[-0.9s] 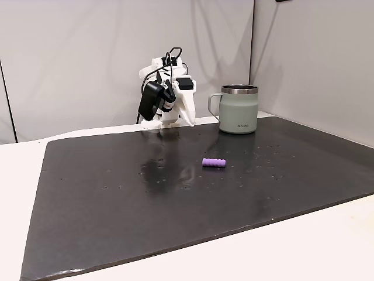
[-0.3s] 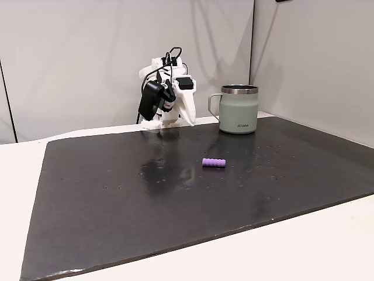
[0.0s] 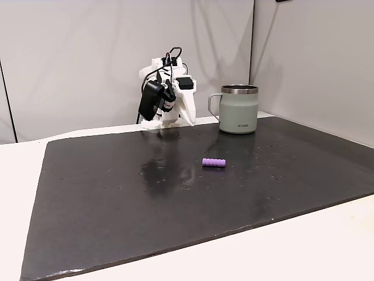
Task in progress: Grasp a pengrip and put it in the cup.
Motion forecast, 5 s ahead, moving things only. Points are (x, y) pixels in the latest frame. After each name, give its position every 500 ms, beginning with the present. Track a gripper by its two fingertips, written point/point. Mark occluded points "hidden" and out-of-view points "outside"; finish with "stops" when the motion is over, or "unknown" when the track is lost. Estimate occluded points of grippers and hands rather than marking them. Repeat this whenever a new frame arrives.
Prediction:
purple pen grip: (214, 163) (214, 163) (214, 163) (214, 163) (214, 163) (214, 163) (213, 155) (212, 148) (216, 114) (224, 62) hidden
white robot gripper: (193, 126)/(191, 125) (192, 108)/(191, 107) (206, 91)/(204, 90) (209, 107)/(206, 106) (212, 139)/(209, 135) (209, 163)/(207, 157) (208, 157)/(207, 152) (208, 151)/(207, 146) (215, 117)/(213, 114) (226, 64)/(221, 63) (240, 70)/(230, 71)

